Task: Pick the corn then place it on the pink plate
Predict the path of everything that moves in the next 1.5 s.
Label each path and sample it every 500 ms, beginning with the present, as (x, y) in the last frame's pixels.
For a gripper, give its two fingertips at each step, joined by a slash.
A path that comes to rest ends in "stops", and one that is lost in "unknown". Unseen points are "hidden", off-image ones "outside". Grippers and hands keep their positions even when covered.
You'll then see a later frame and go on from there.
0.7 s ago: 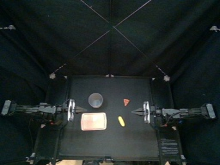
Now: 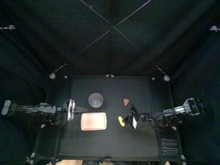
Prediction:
yellow corn: (121, 121) (120, 122) (114, 125) (113, 125)
right gripper: (124, 120)/(125, 122) (123, 121)/(121, 125) (120, 123)/(118, 127) (117, 123)/(115, 128)

